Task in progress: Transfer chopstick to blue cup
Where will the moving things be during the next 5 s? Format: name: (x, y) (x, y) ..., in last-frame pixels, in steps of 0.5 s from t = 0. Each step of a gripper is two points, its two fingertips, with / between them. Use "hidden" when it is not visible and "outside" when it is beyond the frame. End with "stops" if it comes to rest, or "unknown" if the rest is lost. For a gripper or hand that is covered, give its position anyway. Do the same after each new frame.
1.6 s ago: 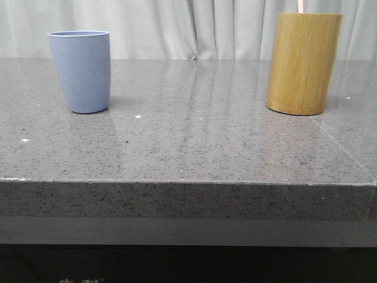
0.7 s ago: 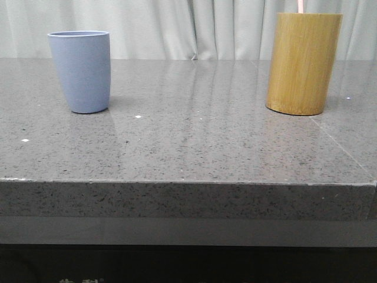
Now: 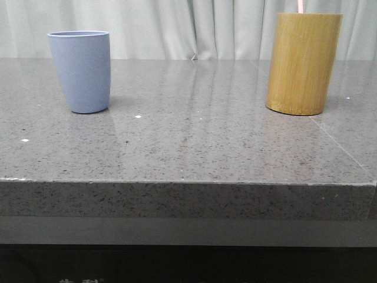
blue cup: (82, 71) (82, 71) (82, 71) (82, 71) (82, 71) (82, 71) (82, 71) (90, 60) (163, 43) (213, 44) (213, 57)
black gripper: outside outside outside outside outside (18, 16)/(72, 14) (31, 41)/(73, 38) (56, 44)/(75, 41) (134, 24)/(143, 22) outside outside

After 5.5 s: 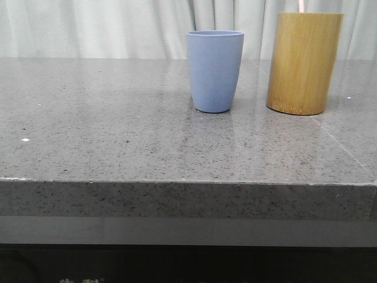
pink chopstick: (302, 45) (302, 45) (302, 45) (302, 45) (302, 45) (302, 45) (308, 27) hidden hidden (209, 32) (205, 45)

